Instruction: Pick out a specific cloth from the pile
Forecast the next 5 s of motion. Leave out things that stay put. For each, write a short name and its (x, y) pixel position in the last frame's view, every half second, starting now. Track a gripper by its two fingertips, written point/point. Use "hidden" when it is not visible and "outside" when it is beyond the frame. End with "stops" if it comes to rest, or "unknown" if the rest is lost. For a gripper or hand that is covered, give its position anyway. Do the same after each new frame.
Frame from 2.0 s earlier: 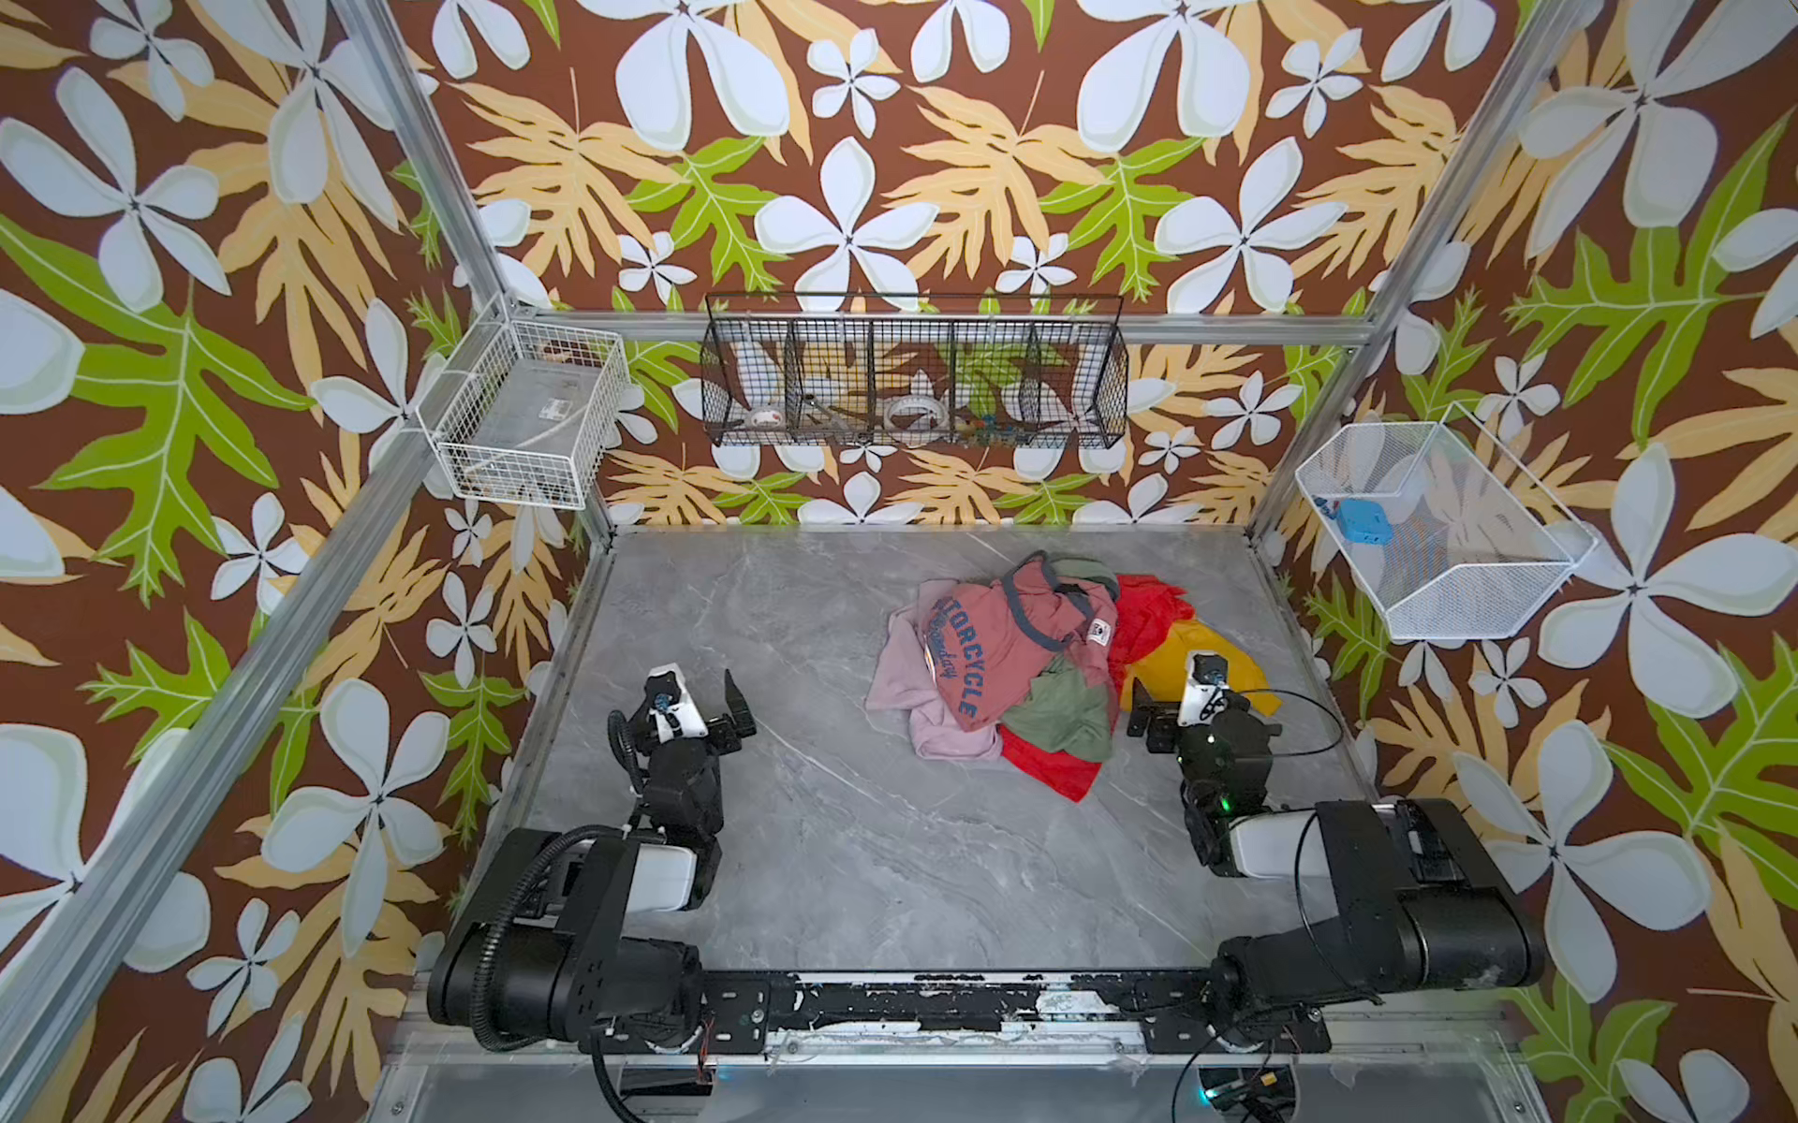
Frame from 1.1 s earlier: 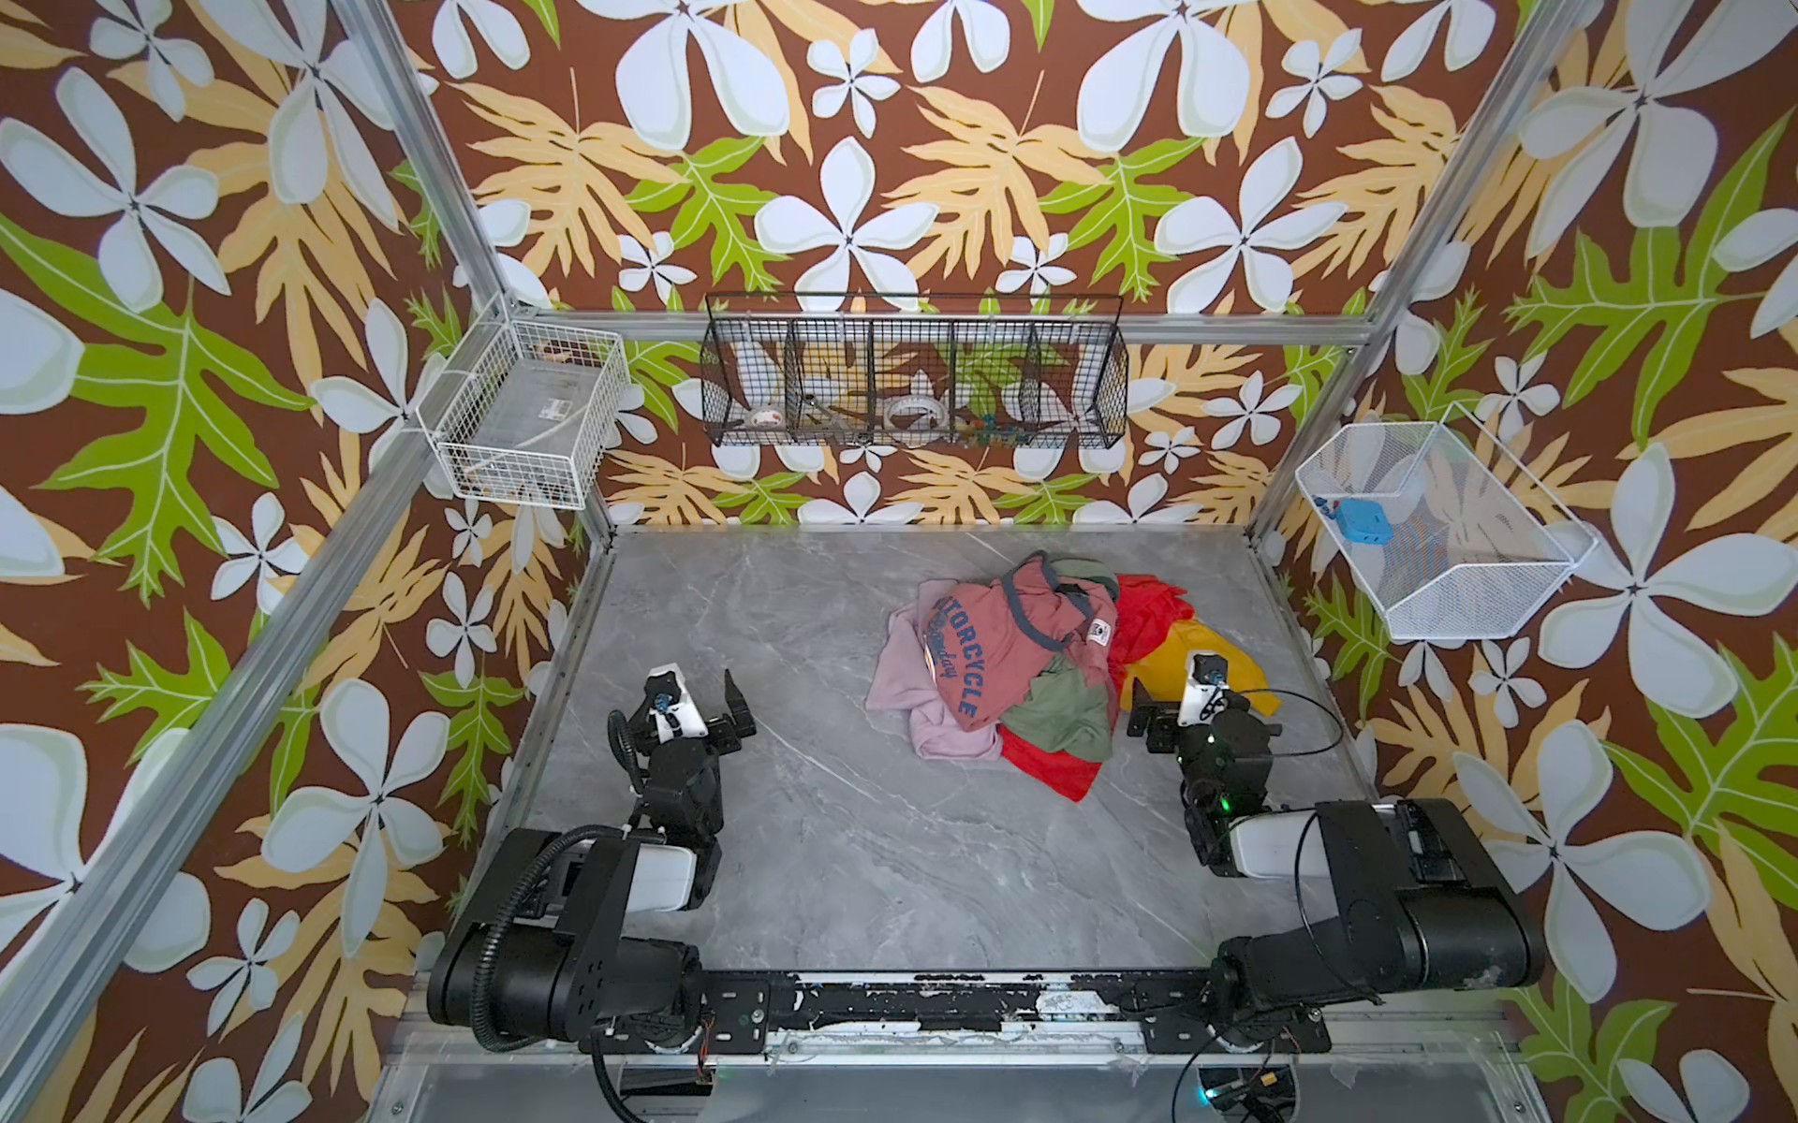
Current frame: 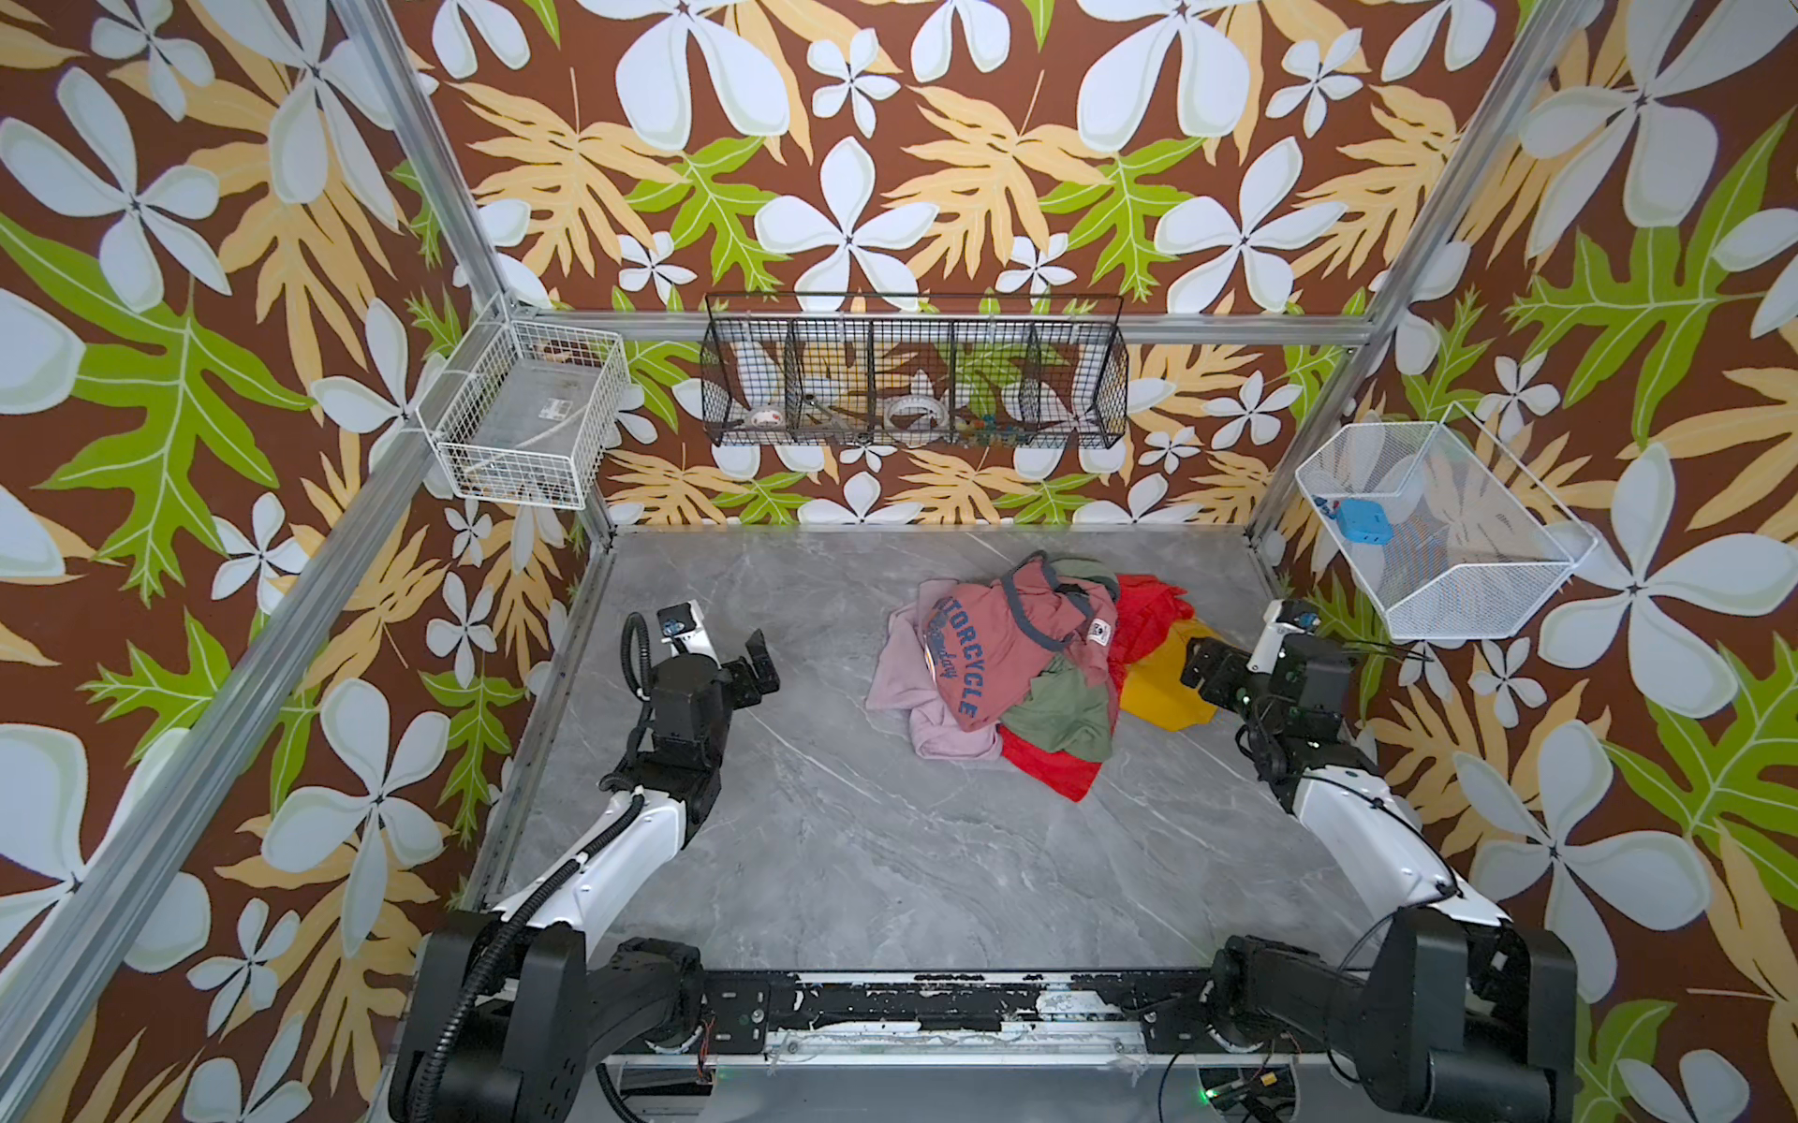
yellow cloth: (1186, 674) (1186, 674) (1186, 674) (1181, 674) (1183, 671) (1183, 672) (1183, 672) (1171, 667) (1164, 650) (1143, 616) (1100, 594)
robot's left gripper: (689, 652)/(759, 634) (726, 665)/(794, 653) (730, 669)/(798, 658) (734, 671)/(801, 660) (754, 675)/(819, 666) (818, 670)/(881, 671) (891, 678)/(953, 687) (923, 682)/(983, 691) (926, 684)/(986, 691) (928, 684)/(988, 690) (929, 663)/(994, 670)
robot's right gripper: (1192, 643)/(1251, 666) (1179, 684)/(1212, 710) (1172, 699)/(1201, 725) (1177, 706)/(1178, 707) (1192, 676)/(1192, 677) (1189, 654)/(1190, 654) (1178, 616)/(1179, 617) (1172, 586)/(1173, 586) (1170, 552)/(1171, 553) (1153, 507)/(1153, 508) (1124, 471)/(1124, 472)

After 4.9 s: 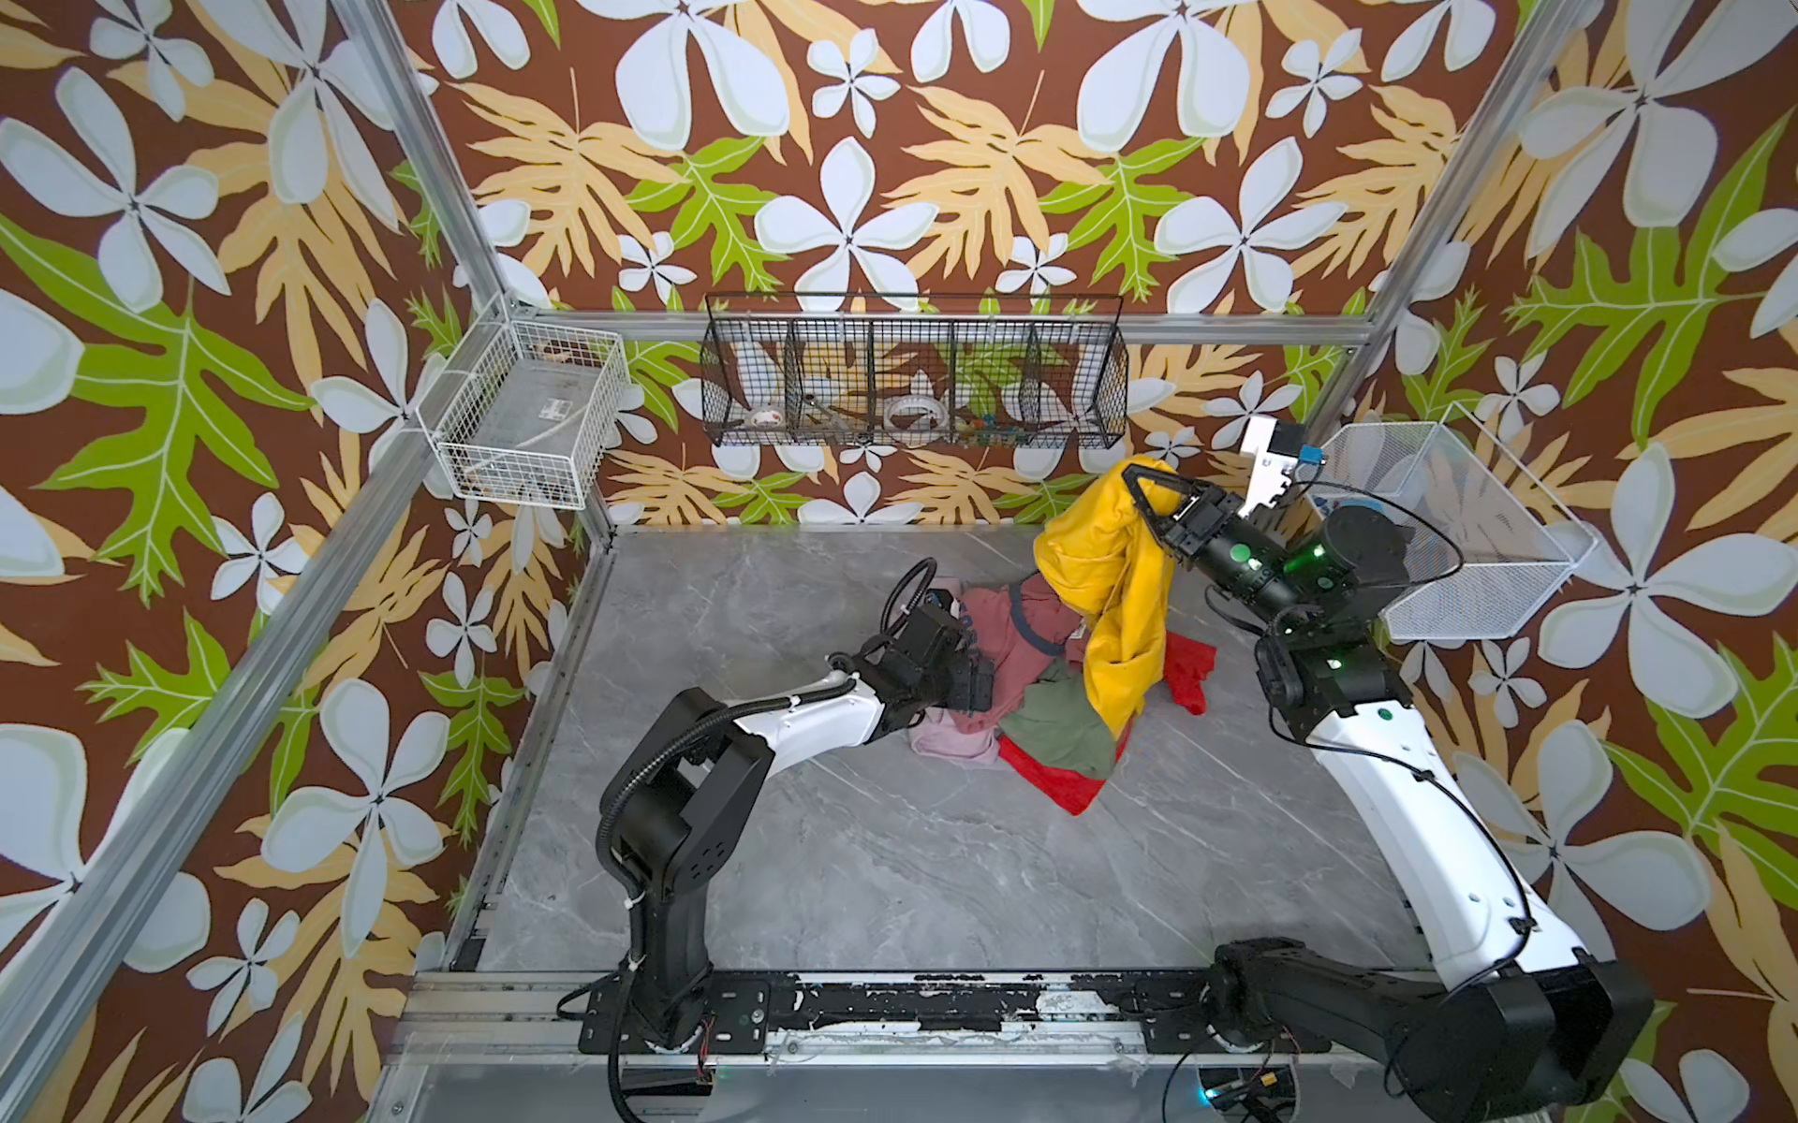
yellow cloth: (1110, 581) (1072, 630) (1062, 643) (1065, 639) (1058, 629) (1014, 626) (918, 649) (805, 663) (765, 683) (777, 719) (778, 735)
robot's left gripper: (930, 669)/(994, 676) (913, 665)/(980, 674) (990, 687)/(1047, 712) (1030, 686)/(1062, 698) (1040, 660)/(1045, 661) (1033, 564)/(1039, 565) (911, 464)/(918, 463) (762, 440)/(770, 438) (716, 445)/(723, 444) (773, 562)/(779, 561) (783, 695)/(787, 693)
robot's right gripper: (1127, 471)/(1127, 471) (1059, 541)/(1059, 541) (1059, 543)/(1060, 544) (1072, 536)/(1073, 536) (1106, 525)/(1123, 548) (1125, 552)/(1178, 583) (1100, 553)/(1160, 568) (1088, 534)/(1140, 549) (1067, 582)/(1108, 594) (1088, 614)/(1127, 625) (1060, 616)/(1098, 620)

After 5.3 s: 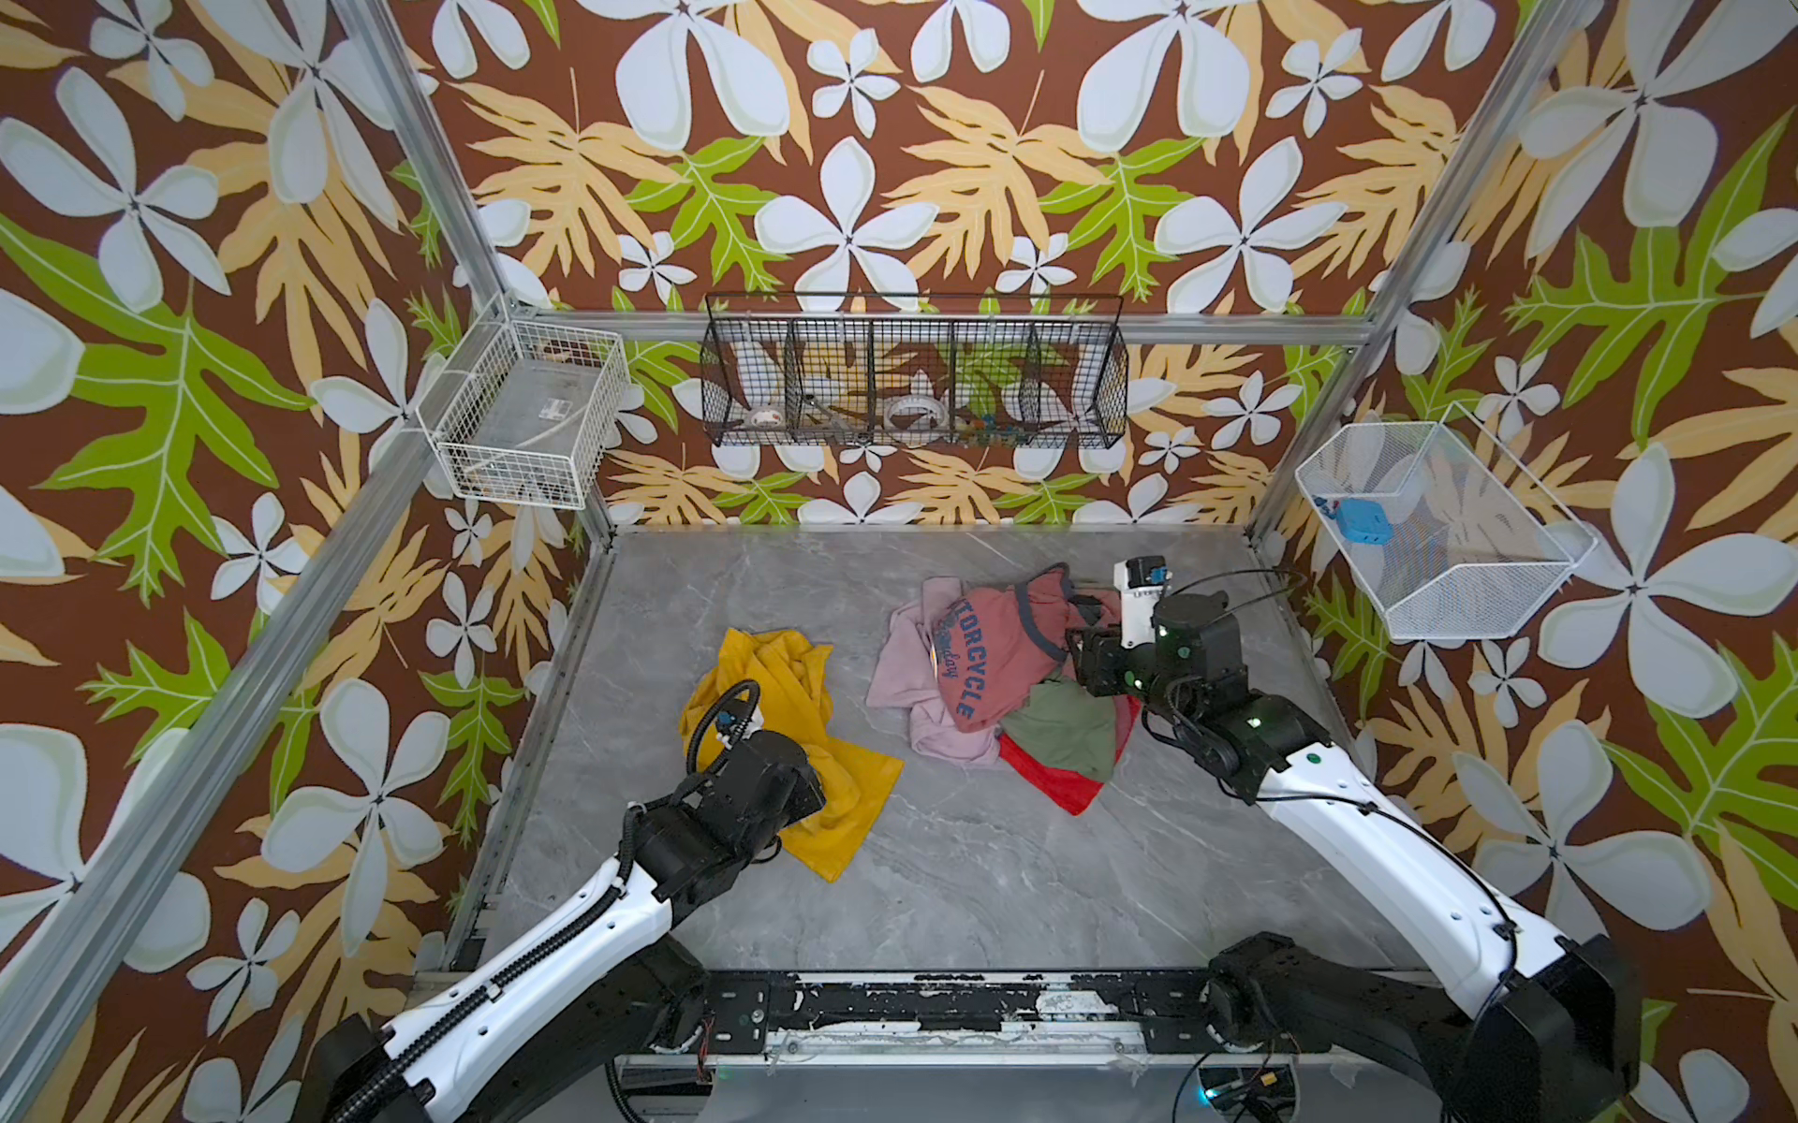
yellow cloth: (778, 744) (778, 744) (778, 744) (778, 744) (778, 744) (778, 744) (778, 740) (767, 720) (749, 696) (737, 680) (726, 667)
robot's left gripper: (801, 772)/(806, 769) (796, 811)/(814, 801) (794, 831)/(858, 810) (795, 802)/(867, 791) (789, 776)/(863, 788) (815, 803)/(879, 820) (854, 806)/(871, 809) (828, 761)/(836, 761) (766, 713)/(773, 712) (742, 672)/(749, 670) (739, 662)/(747, 661)
robot's right gripper: (1067, 632)/(1106, 630) (1065, 645)/(1108, 639) (1066, 643)/(1114, 635) (1069, 643)/(1120, 634) (1069, 646)/(1123, 637) (1073, 646)/(1128, 636) (1079, 644)/(1136, 634) stops

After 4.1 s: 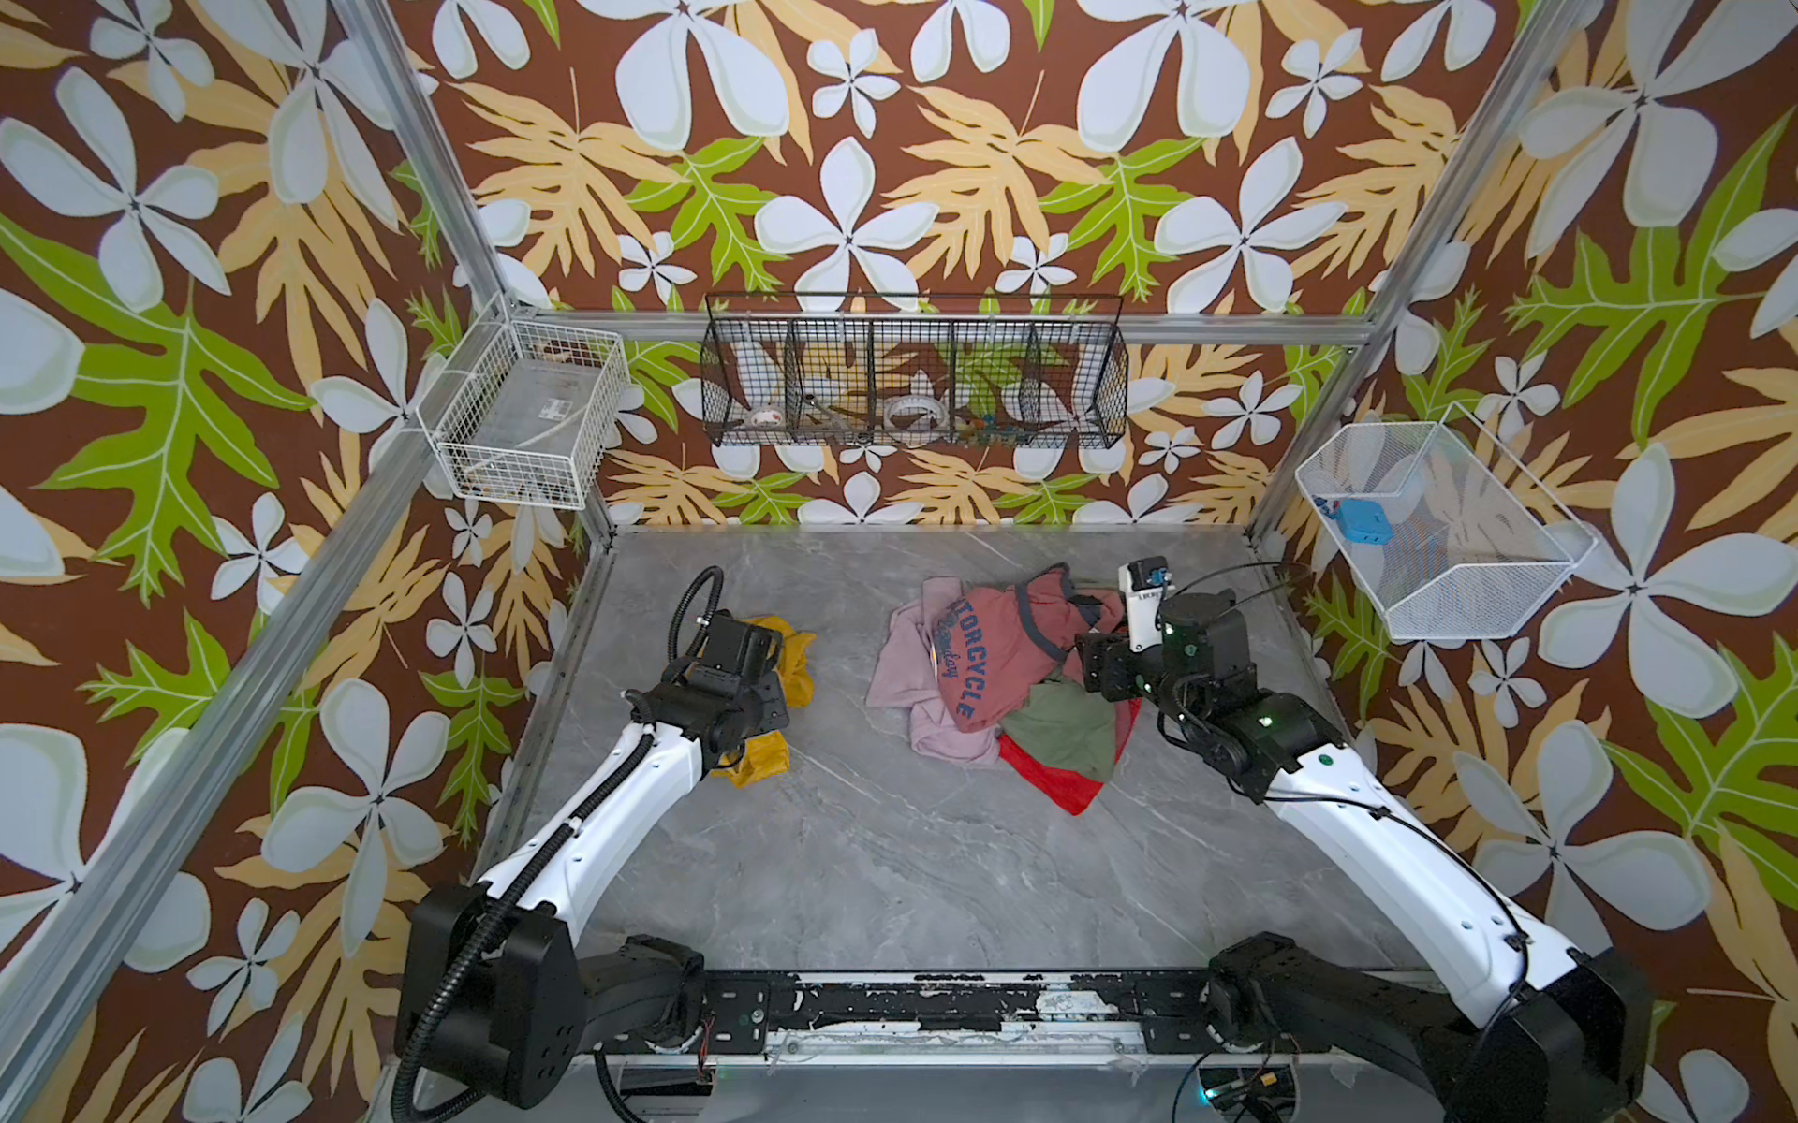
yellow cloth: (745, 691) (734, 678) (724, 665) (716, 652) (714, 640) (716, 640) (730, 649) stops
robot's left gripper: (754, 706)/(761, 704) (741, 663)/(749, 661) (747, 666)/(755, 664) (768, 663)/(775, 661) (772, 644)/(779, 642) (768, 647)/(792, 638) (754, 639)/(813, 620) (709, 628)/(777, 605) (711, 653)/(751, 641) (745, 668)/(771, 657) (752, 645)/(781, 629)
robot's right gripper: (1077, 639)/(1134, 629) (1080, 641)/(1137, 631) (1090, 642)/(1148, 633) (1094, 642)/(1153, 635) (1106, 653)/(1168, 647) (1110, 659)/(1172, 652) (1108, 657)/(1171, 650) (1099, 652)/(1162, 645) (1097, 647)/(1159, 639) (1097, 653)/(1160, 645) (1113, 665)/(1177, 658)

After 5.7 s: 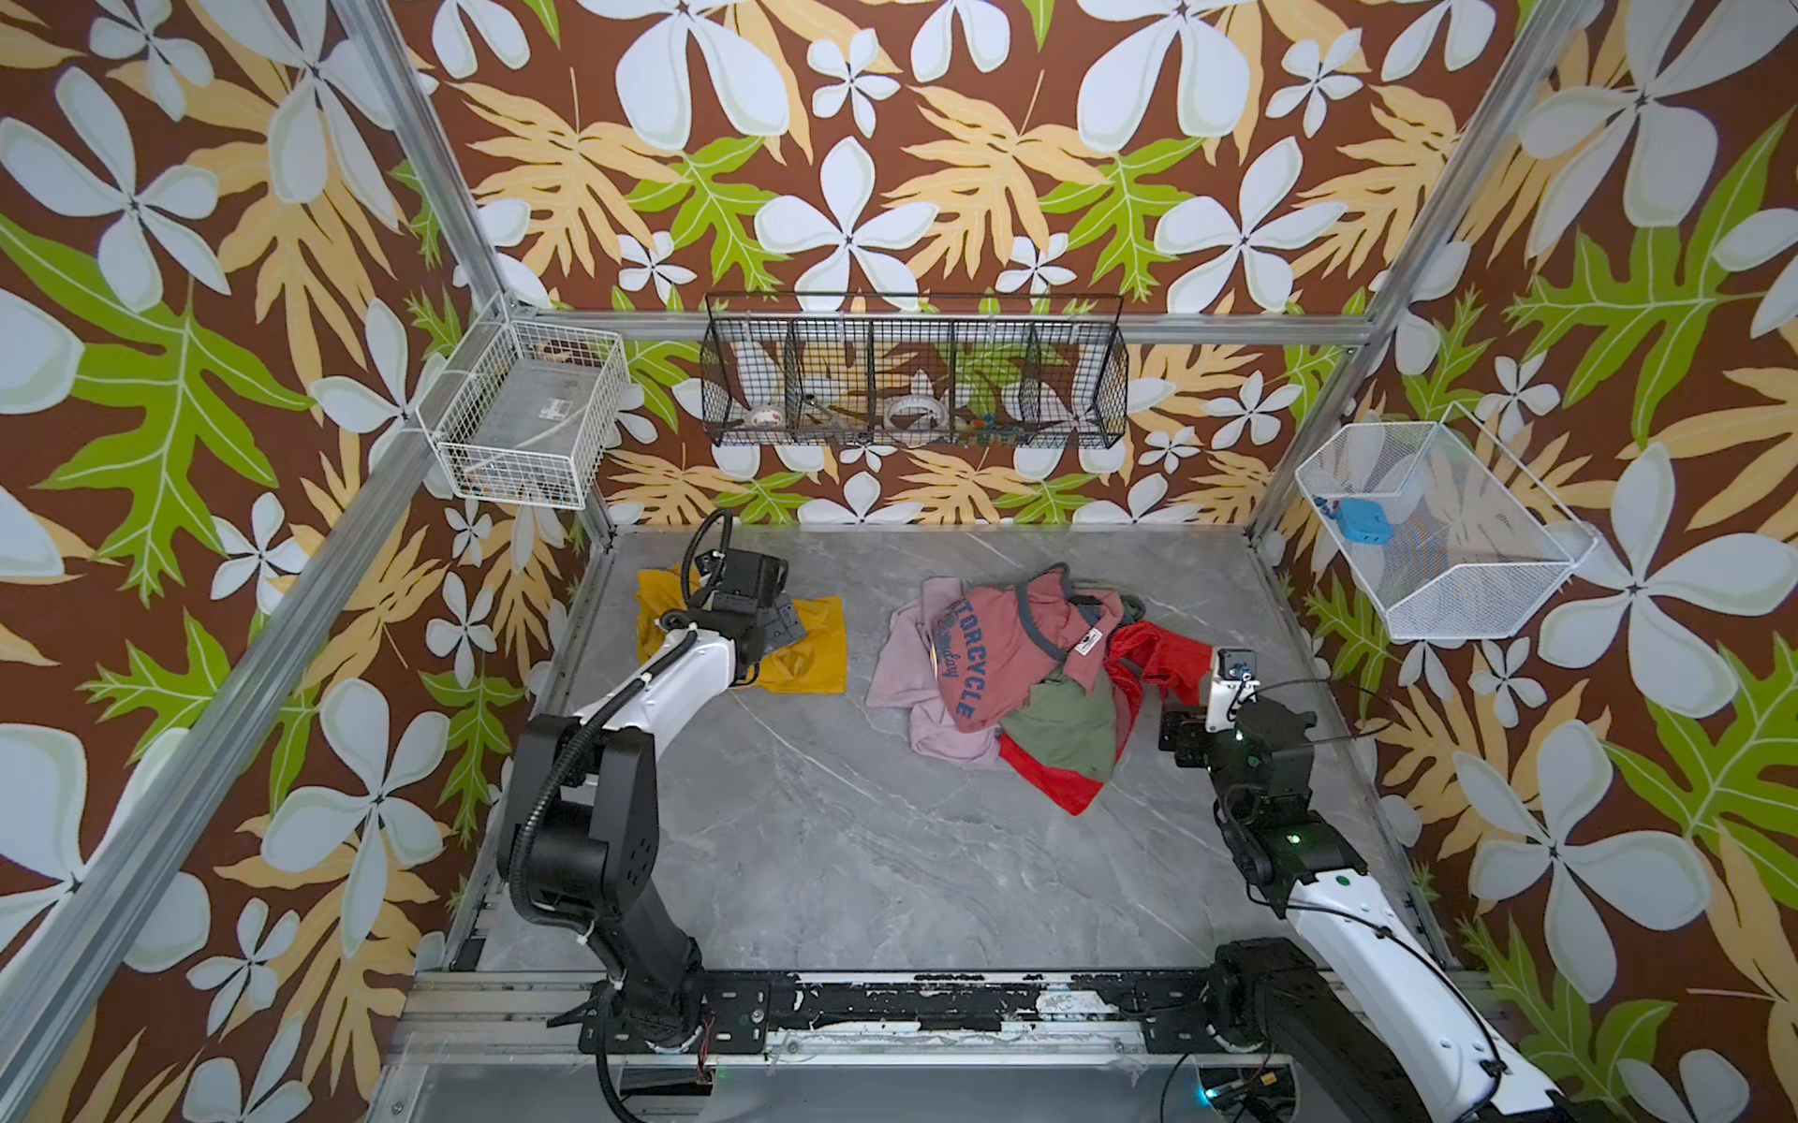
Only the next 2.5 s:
robot's left gripper: (719, 649)/(781, 619) (698, 687)/(767, 658) (676, 697)/(750, 676) (650, 705)/(723, 687) (654, 692)/(726, 675) (664, 683)/(736, 671)

